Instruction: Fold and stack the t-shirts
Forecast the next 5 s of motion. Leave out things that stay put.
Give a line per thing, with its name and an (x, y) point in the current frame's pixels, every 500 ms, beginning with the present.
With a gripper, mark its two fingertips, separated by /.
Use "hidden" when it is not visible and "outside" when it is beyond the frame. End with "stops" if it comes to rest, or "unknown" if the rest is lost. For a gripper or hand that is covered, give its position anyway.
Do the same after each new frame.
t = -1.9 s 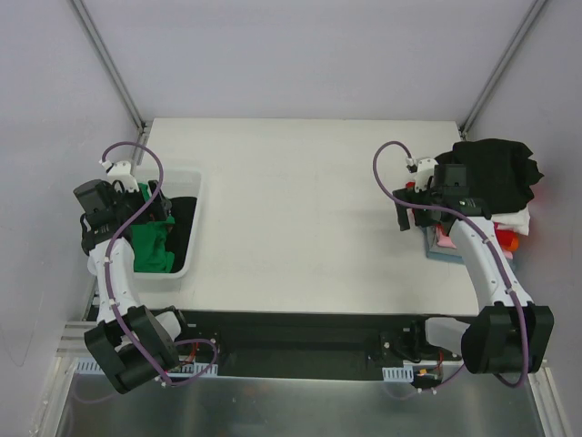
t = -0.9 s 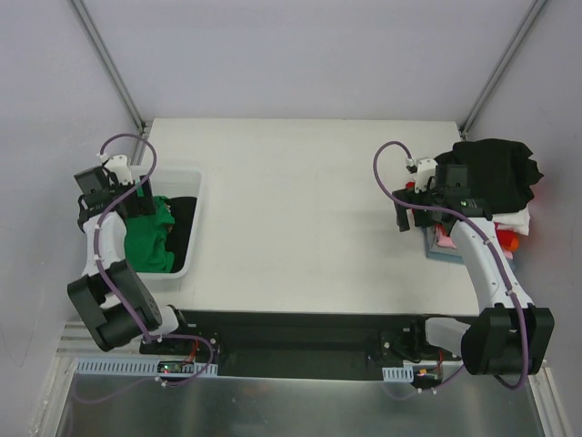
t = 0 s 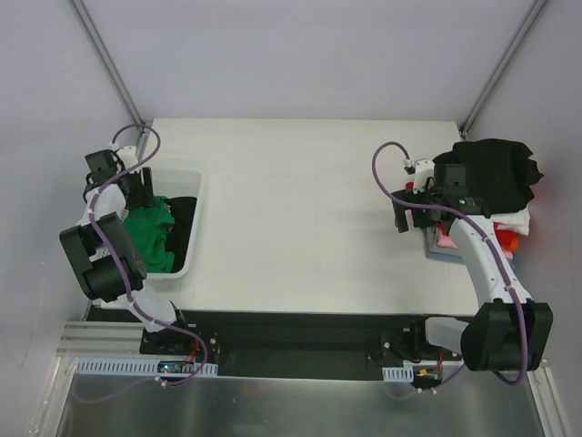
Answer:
green t-shirt: (146, 233) (146, 233) (146, 233) (147, 203) (182, 125) (213, 112) (244, 110) (267, 136) (281, 153) (288, 165) (284, 179)
robot's left gripper: (130, 198)/(152, 197) (131, 196)/(148, 195) (143, 195)/(144, 195) (149, 134)/(151, 134) (142, 10)/(144, 11) (192, 3)/(195, 4) outside (248, 8)/(249, 8) (286, 52)/(287, 53) (294, 71)/(296, 72) (268, 127)/(269, 129)
robot's right gripper: (396, 223)/(425, 215) (395, 224)/(424, 215) (394, 225)/(423, 216) (393, 225)/(421, 217) (390, 224)/(418, 215) (389, 225)/(416, 216) (387, 226)/(414, 217) (387, 226)/(414, 218) (387, 227)/(413, 218) (386, 227)/(412, 219) (369, 225)/(394, 212)

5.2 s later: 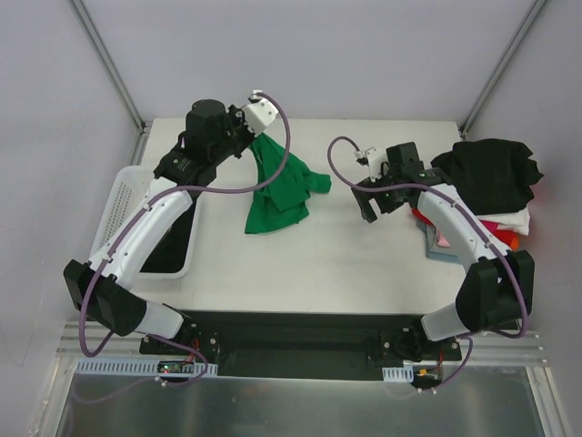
green t-shirt: (281, 187) (270, 174) (266, 181) (266, 186) (266, 188) (269, 189) (276, 193) (296, 193) (312, 184) (316, 170) (316, 149)
robot's left gripper: (247, 124)/(248, 126) (221, 85)/(223, 87) (224, 104)/(225, 106) (226, 123)/(227, 124) (226, 127)/(228, 129) (226, 130)/(227, 132) (222, 134)/(224, 135) (213, 135)/(215, 137) (209, 134)/(210, 136) (204, 131)/(205, 132) (195, 106)/(196, 107)
robot's right gripper: (363, 216)/(387, 201) (332, 218)/(350, 200) (309, 209)/(324, 191) (294, 210)/(306, 193) (291, 210)/(301, 197) (300, 210)/(305, 203) (307, 209)/(307, 209) (343, 188)/(343, 188) (389, 168)/(389, 168) (419, 151)/(419, 151) (442, 119)/(442, 119)

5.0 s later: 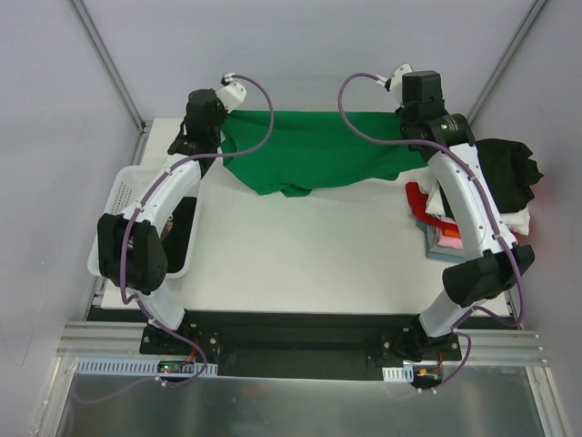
green t-shirt: (316, 148) (314, 131) (316, 142) (326, 178) (312, 161) (323, 227) (301, 257) stops
robot's left gripper: (195, 106)/(196, 107) (190, 78)/(191, 79) (189, 99)/(190, 100) (196, 121)/(197, 122) (200, 107)/(202, 108) (190, 174)/(191, 175) (197, 202)/(206, 211) (205, 204)/(214, 214) (215, 185)/(227, 198) (264, 179)/(278, 198) (277, 196)/(290, 216)
robot's right gripper: (442, 119)/(442, 119) (446, 109)/(446, 109) (442, 126)/(442, 126) (436, 165)/(436, 165) (429, 157)/(429, 157) (431, 219)/(432, 218) (412, 241)/(424, 232) (397, 233)/(407, 226) (391, 228)/(402, 220) (399, 221)/(409, 213) (410, 222)/(421, 215)

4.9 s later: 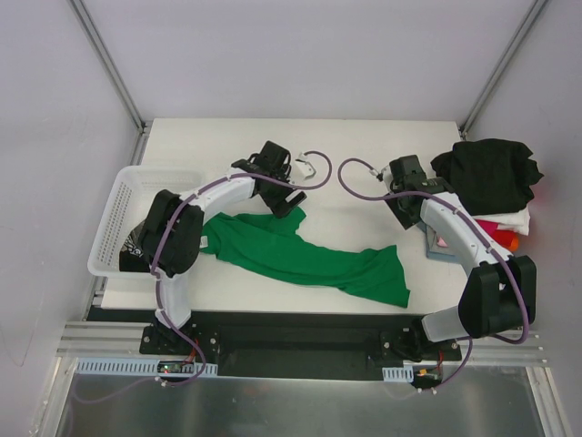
green t-shirt: (301, 257) (301, 257) (301, 257) (299, 235) (289, 182) (276, 158) (280, 166) (278, 182) (274, 195) stops
robot's left gripper: (274, 194)/(288, 214) (285, 201)/(297, 220) (293, 212)/(294, 214) (287, 184)/(288, 185) (273, 124)/(274, 125) (266, 67)/(268, 68) (272, 98)/(273, 100) (267, 117)/(268, 118) (266, 149)/(267, 150) (271, 164)/(272, 165) (276, 174)/(277, 175)
robot's right gripper: (410, 222)/(421, 215) (411, 223)/(420, 217) (410, 225)/(420, 219) (408, 231)/(416, 226) (406, 233)/(414, 228) (406, 232)/(413, 227) (402, 218)/(409, 214) (371, 187)/(383, 181) (345, 178)/(363, 170) (332, 168)/(348, 154) (326, 175)/(336, 157)

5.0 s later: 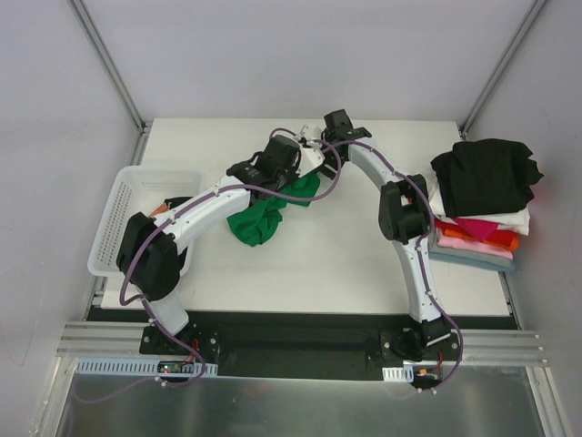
green t-shirt: (273, 199) (274, 201) (274, 202) (274, 202) (276, 200) (288, 191) (302, 170) (307, 149) (308, 122) (308, 110) (308, 102)
robot's left gripper: (276, 174)/(277, 175) (281, 186)/(282, 187) (278, 193)/(279, 194) (277, 194)/(278, 195) (274, 185)/(275, 186) (219, 139)/(221, 140) (214, 117)/(216, 118) (210, 87)/(211, 88) (202, 42)/(203, 43) (189, 32)/(191, 33) (172, 16)/(174, 17)
robot's right gripper: (326, 175)/(336, 157) (322, 172)/(329, 152) (316, 168)/(319, 156) (320, 165)/(320, 164) (334, 169)/(334, 169) (371, 149)/(371, 149) (402, 126)/(402, 126) (416, 107)/(416, 107) (437, 64)/(437, 64) (435, 51)/(435, 51) (457, 38)/(457, 38)

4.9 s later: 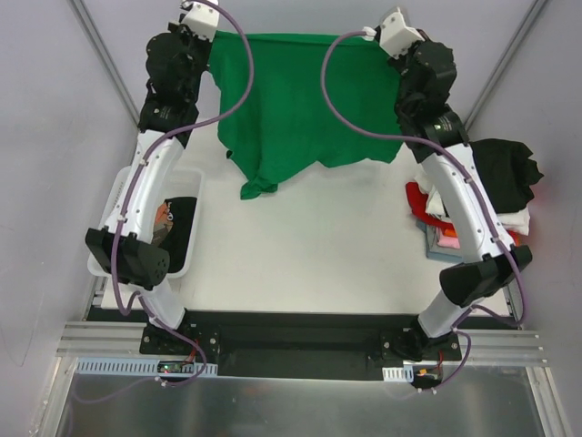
green t-shirt: (305, 104) (317, 97) (311, 127) (318, 130) (320, 193) (323, 236) (326, 239) (325, 240) (320, 238) (314, 235) (303, 239)
robot's left gripper: (183, 28)/(185, 28) (152, 7)/(155, 8) (154, 40)/(157, 40) (138, 58)/(141, 59) (119, 121)/(122, 121) (143, 165)/(145, 166) (157, 178)/(159, 179) (167, 176)/(169, 177) (163, 172)/(165, 173) (147, 164)/(149, 165) (103, 185)/(106, 186)
robot's right gripper: (443, 44)/(443, 44) (502, 28)/(502, 28) (492, 65)/(492, 65) (510, 88)/(510, 88) (516, 141)/(516, 141) (487, 182)/(487, 182) (485, 191)/(485, 191) (475, 188)/(475, 188) (464, 183)/(464, 183) (464, 170)/(464, 170) (483, 172)/(483, 172)

